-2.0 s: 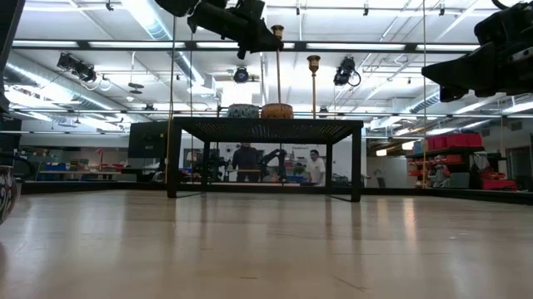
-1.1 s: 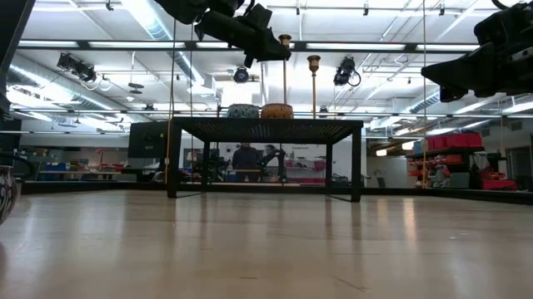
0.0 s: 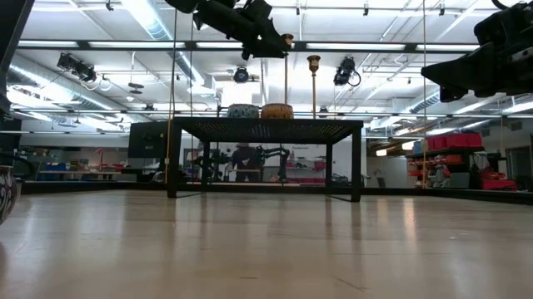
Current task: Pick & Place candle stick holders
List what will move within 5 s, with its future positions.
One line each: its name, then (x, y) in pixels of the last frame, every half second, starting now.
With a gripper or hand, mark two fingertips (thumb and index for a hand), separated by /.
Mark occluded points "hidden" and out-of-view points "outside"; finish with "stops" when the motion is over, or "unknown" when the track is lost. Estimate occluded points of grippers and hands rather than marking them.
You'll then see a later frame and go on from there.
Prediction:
robot's left gripper: (285, 55)/(290, 49) (273, 69)/(278, 63) (272, 51)/(276, 43) (271, 35)/(270, 22) (271, 25)/(268, 9) (252, 44)/(248, 28) (216, 53)/(212, 38) (190, 48)/(184, 29) (165, 14)/outside outside outside

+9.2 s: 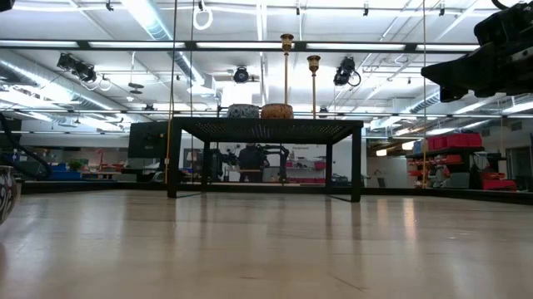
short brass candlestick holder: hidden hidden hidden (3, 104) (100, 68) (171, 53) (221, 22) (232, 21) (236, 25) (240, 37) (243, 50)
robot's left gripper: outside outside outside outside outside outside outside outside outside outside (243, 16)/(244, 11)

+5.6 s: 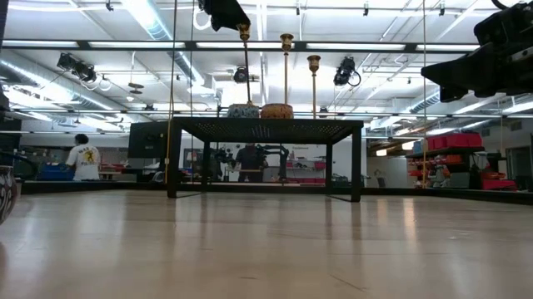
short brass candlestick holder: (247, 66) (250, 72) (253, 77) (252, 81) (251, 84) stops
robot's left gripper: (249, 31)/(249, 24) (253, 51)/(254, 45) (256, 48)/(257, 40) (252, 57)/(254, 50) (252, 59)/(253, 52) (251, 61)/(253, 53) (250, 64)/(253, 56) (230, 59)/(232, 51) (227, 32)/(227, 20) (232, 5)/outside (222, 1)/outside

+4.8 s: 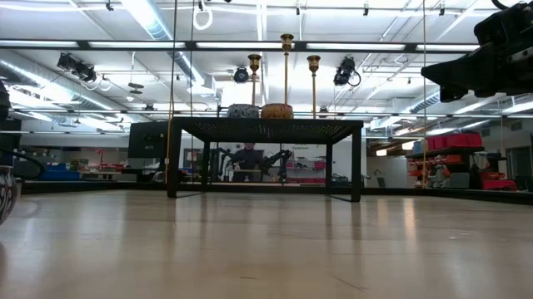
small green potted plant: hidden hidden hidden hidden hidden hidden hidden hidden (62, 133) (166, 130) (210, 133)
hand on the left: outside outside outside outside outside outside outside outside (68, 142)/(76, 149) (132, 143)/(134, 152) (145, 161)/(142, 169)
hand on the right: outside outside outside outside outside outside outside outside outside (157, 135)/(165, 141) (222, 144)/(217, 152)
robot's left gripper: (229, 0)/outside (203, 2)/outside (188, 11)/outside (178, 26)/(156, 8) (178, 26)/(156, 8) (177, 27)/(156, 7) (165, 13)/outside outside outside outside outside

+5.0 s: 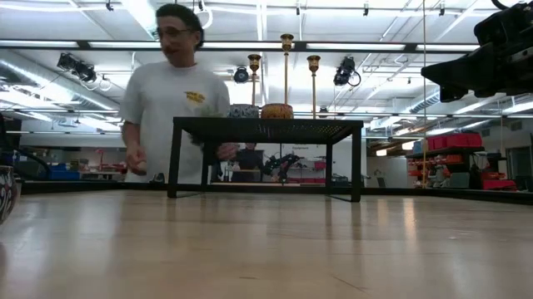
small green potted plant: (210, 133) (140, 129) hidden hidden hidden hidden hidden hidden hidden hidden hidden
hand on the left: (145, 161)/(142, 169) (120, 168)/(112, 174) (86, 174)/(76, 179) outside outside outside outside outside outside outside outside
hand on the right: (222, 144)/(217, 152) (139, 140)/(132, 147) outside outside outside outside outside outside outside outside outside
robot's left gripper: outside outside outside outside outside (1, 15)/outside (1, 108)/outside (36, 139)/outside (11, 187)/outside (13, 208)/outside outside

